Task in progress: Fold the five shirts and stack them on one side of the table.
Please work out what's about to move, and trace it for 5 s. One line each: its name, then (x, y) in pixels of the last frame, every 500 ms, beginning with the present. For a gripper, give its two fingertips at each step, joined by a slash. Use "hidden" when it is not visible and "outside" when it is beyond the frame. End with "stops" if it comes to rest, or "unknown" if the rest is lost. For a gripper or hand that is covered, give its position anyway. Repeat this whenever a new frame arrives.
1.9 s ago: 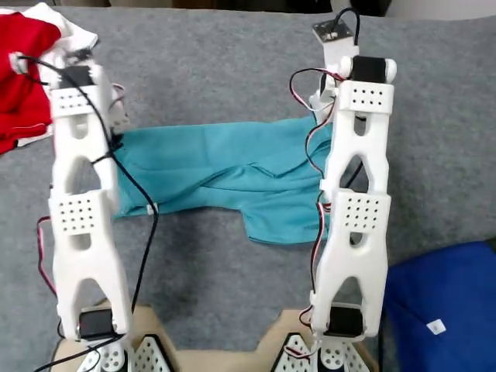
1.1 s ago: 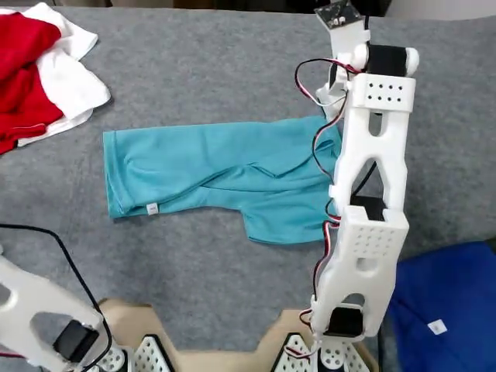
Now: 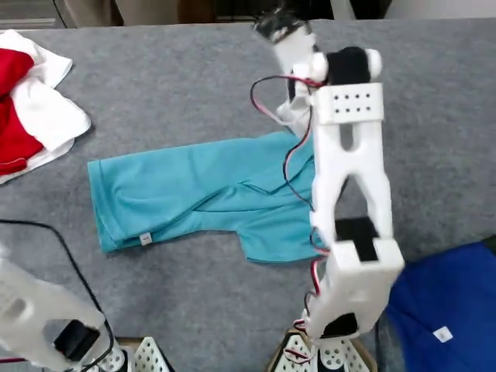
teal shirt: (220, 191) (220, 191) (220, 191) (220, 191) (220, 190) (218, 188) (215, 187) (212, 185) stops
left gripper: outside (45, 202)/(60, 197) (55, 220)/(69, 215) (65, 239)/(77, 233) (66, 241)/(78, 235) (67, 242)/(78, 237) (67, 243)/(79, 237) (67, 243)/(79, 238) (67, 243)/(79, 238) (70, 236)/(85, 229) (76, 217)/(100, 206)
right gripper: (305, 141)/(317, 136) (301, 217)/(307, 197) (300, 246)/(303, 222) (298, 260)/(301, 237) (298, 253)/(301, 242) (300, 228)/(302, 220) (293, 203)/(295, 195) (284, 179)/(286, 171) (279, 166)/(281, 155) (291, 172)/(296, 159) (320, 182)/(331, 173)

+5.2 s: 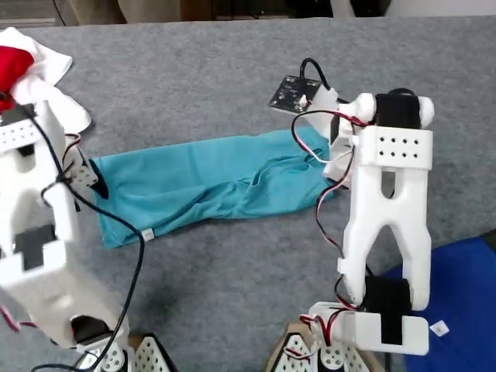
teal shirt: (211, 184) (210, 186) (190, 188) (141, 192) (173, 188) (202, 184) (214, 181) (218, 183) stops
left gripper: (79, 209)/(106, 197) (90, 215)/(108, 209) (75, 215)/(86, 212) (23, 209)/(31, 205) (127, 184)/(135, 182) (221, 166)/(229, 166) (262, 171)/(271, 172) (215, 140)/(239, 137) (171, 148)/(196, 143) (131, 169)/(154, 161) (90, 190)/(112, 179)
right gripper: (332, 186)/(345, 178) (334, 187)/(346, 179) (334, 187)/(346, 179) (334, 187)/(346, 179) (380, 202)/(393, 196) (421, 219)/(434, 214) (436, 236)/(448, 233) (388, 221)/(402, 219) (341, 211)/(355, 211) (297, 204)/(310, 205) (253, 197)/(265, 200)

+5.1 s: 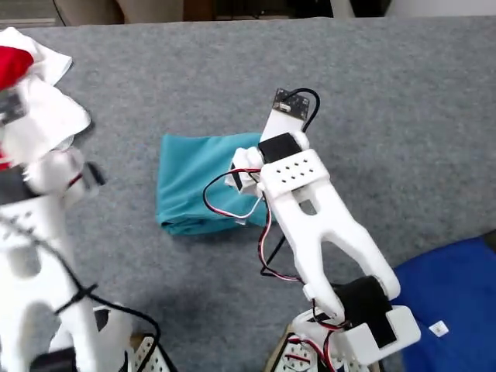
left gripper: (82, 194)/(103, 183) (133, 178)/(150, 171) (162, 166)/(176, 163) (156, 158)/(168, 155) (145, 150)/(158, 146) (153, 204)/(166, 204) (157, 238)/(169, 239) (130, 233)/(143, 232) (95, 219)/(110, 217) (87, 246)/(101, 241) (80, 259)/(92, 253)
right gripper: (244, 195)/(256, 198) (248, 205)/(260, 210) (258, 210)/(269, 215) (260, 202)/(271, 206) (237, 199)/(247, 204) (237, 204)/(247, 209) (239, 207)/(249, 213) (237, 192)/(249, 205) (235, 173)/(249, 193) (250, 203)/(260, 211) (243, 204)/(257, 215)

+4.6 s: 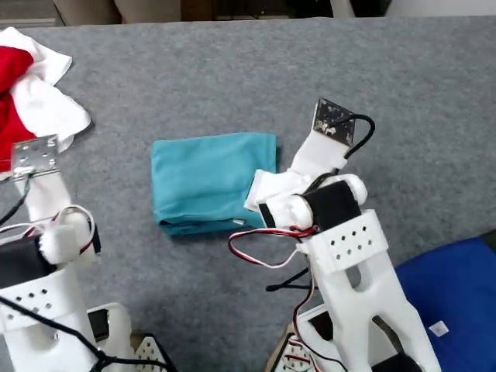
teal shirt: (215, 183) (215, 183) (215, 183) (215, 183) (215, 183) (215, 183) (215, 183) (216, 184) (216, 183) (232, 173) (319, 173)
right gripper: (253, 208)/(263, 215) (240, 203)/(256, 215) (233, 206)/(254, 220) (225, 209)/(253, 224) (223, 212)/(251, 230) (220, 211)/(248, 231) (218, 213)/(243, 230) (220, 216)/(238, 228) (223, 215)/(236, 223) (252, 190)/(261, 196) (349, 172)/(355, 179)

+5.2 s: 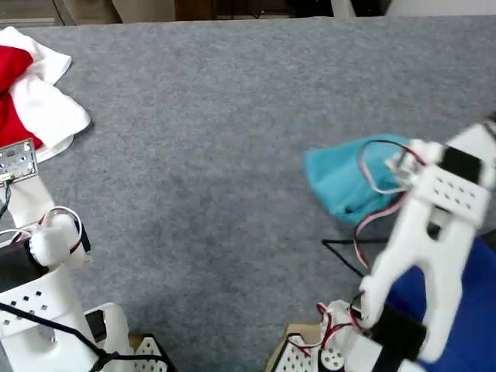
teal shirt: (367, 179) (439, 231) (470, 261) (470, 274) (464, 283) (458, 292) (454, 299) (451, 301) stops
left gripper: (78, 259)/(90, 252) (78, 259)/(90, 252) (78, 259)/(90, 252) (78, 259)/(90, 252) (78, 259)/(90, 253) (78, 260)/(90, 253) (78, 260)/(90, 254) (73, 258)/(85, 252) (51, 250)/(64, 242) outside outside
right gripper: (395, 177)/(400, 184) (467, 230)/(469, 239) outside outside outside outside outside (453, 274)/(458, 288) (374, 200)/(389, 205) (321, 153)/(336, 154) (305, 139)/(321, 139)

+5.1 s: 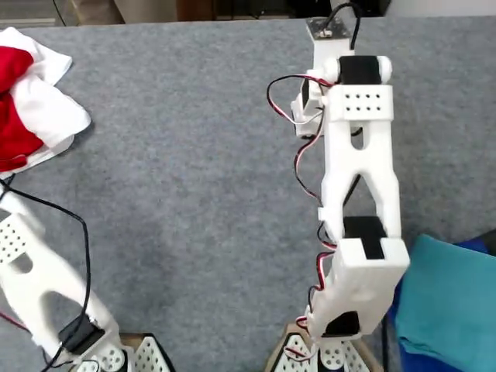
red shirt: (14, 110) (13, 112) (29, 114) (48, 116) (149, 169) (151, 170) (151, 170) (151, 170) (153, 170) (157, 171) (161, 172)
left gripper: outside outside outside (17, 95)/(26, 88) (205, 139)/(219, 138) (174, 146)/(200, 141) (95, 149)/(120, 141) (18, 176)/(36, 166) (57, 154)/(69, 145) (84, 144)/(94, 136) (106, 135)/(115, 129)
right gripper: (304, 138)/(319, 138) (302, 140)/(318, 140) (311, 142)/(326, 143) (322, 145)/(337, 146) (366, 144)/(381, 148) (391, 171)/(405, 175) (379, 188)/(394, 188) (314, 179)/(329, 172) (287, 174)/(301, 167) (298, 175)/(313, 170) (308, 177)/(322, 172)

